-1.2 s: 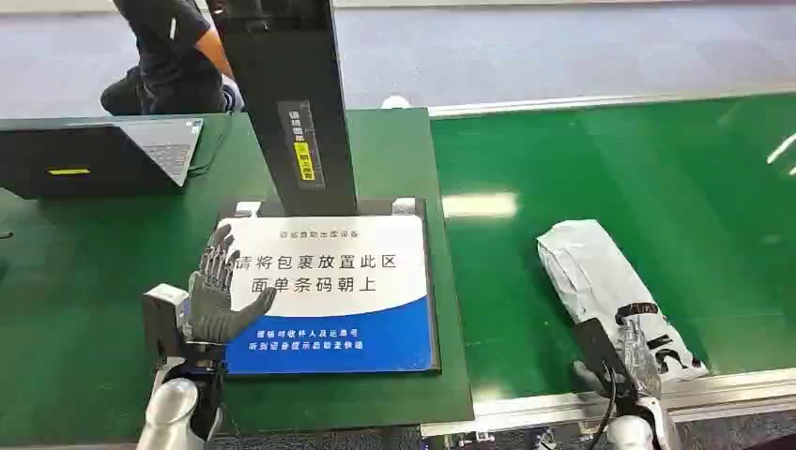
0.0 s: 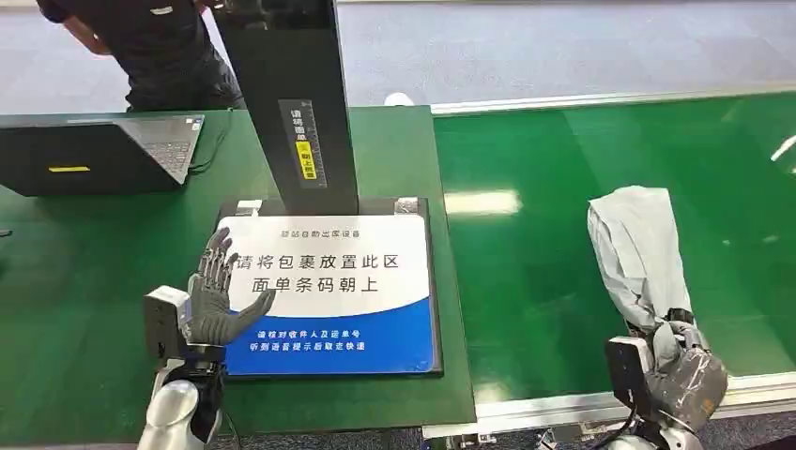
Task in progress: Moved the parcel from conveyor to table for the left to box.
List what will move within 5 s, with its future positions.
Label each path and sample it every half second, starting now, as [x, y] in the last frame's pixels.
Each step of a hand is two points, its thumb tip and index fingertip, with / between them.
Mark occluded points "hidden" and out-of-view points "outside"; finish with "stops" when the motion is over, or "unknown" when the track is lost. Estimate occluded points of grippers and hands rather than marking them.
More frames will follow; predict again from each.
white plastic parcel with SF logo: [647, 273] [541, 277] [436, 280] [331, 283] [336, 259] stops
left robot hand: [272, 291]/[235, 255] [268, 283]/[231, 247] [263, 274]/[228, 238] [259, 266]/[224, 230] [261, 268]/[225, 234] [260, 276]/[225, 241] [259, 279]/[225, 244] [259, 292]/[229, 253] [267, 301]/[235, 257] [292, 300]/[252, 242] [311, 301]/[281, 235]
right robot hand: [644, 338]/[669, 323] [551, 329]/[569, 311] [459, 320]/[468, 299] [366, 311]/[368, 287] [392, 311]/[375, 255] [400, 327]/[401, 242] [438, 340]/[420, 261] [498, 339]/[493, 261] [531, 338]/[542, 263] [527, 336]/[548, 266] [529, 334]/[548, 266]
person's hand: [114, 50]/[109, 55] [121, 62]/[119, 68] [128, 74]/[129, 82] [134, 86]/[139, 96] [132, 91]/[132, 103] outside outside outside outside outside outside

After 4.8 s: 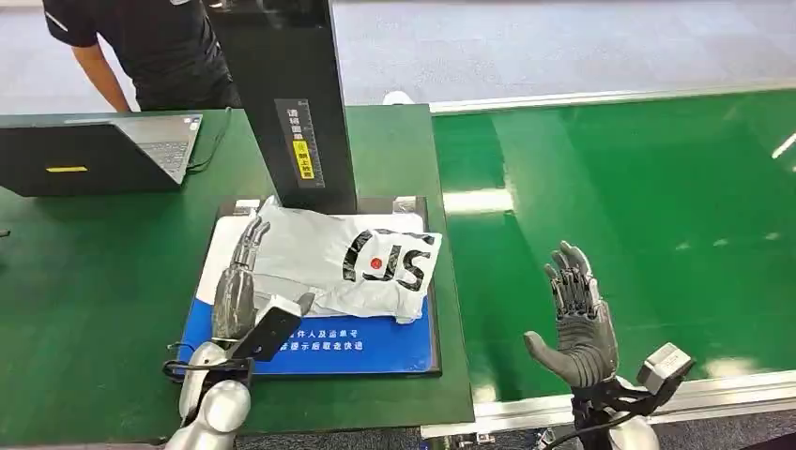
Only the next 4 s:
white plastic parcel with SF logo: [331, 261] [332, 263] [331, 267] [295, 262] [145, 224] [37, 246] [33, 300] [50, 320] [51, 322]
left robot hand: [311, 295]/[267, 224] [311, 310]/[302, 252] [304, 308]/[306, 266] [279, 300]/[272, 269] [129, 290]/[111, 259] [37, 297]/[14, 272] [43, 305]/[13, 285] [117, 279]/[67, 259] [199, 271]/[154, 236]
right robot hand: [526, 334]/[546, 266] [532, 334]/[552, 266] [533, 336]/[552, 267] [534, 338]/[554, 269] [541, 343]/[561, 275] [547, 349]/[568, 280] [549, 348]/[570, 279] [548, 343]/[569, 275] [541, 337]/[560, 270]
person's hand: outside [133, 113]/[128, 123] [135, 105]/[132, 117] outside [113, 102]/[102, 113] [136, 100]/[120, 109] [153, 106]/[136, 123] [154, 111]/[137, 132] [155, 112]/[137, 131]

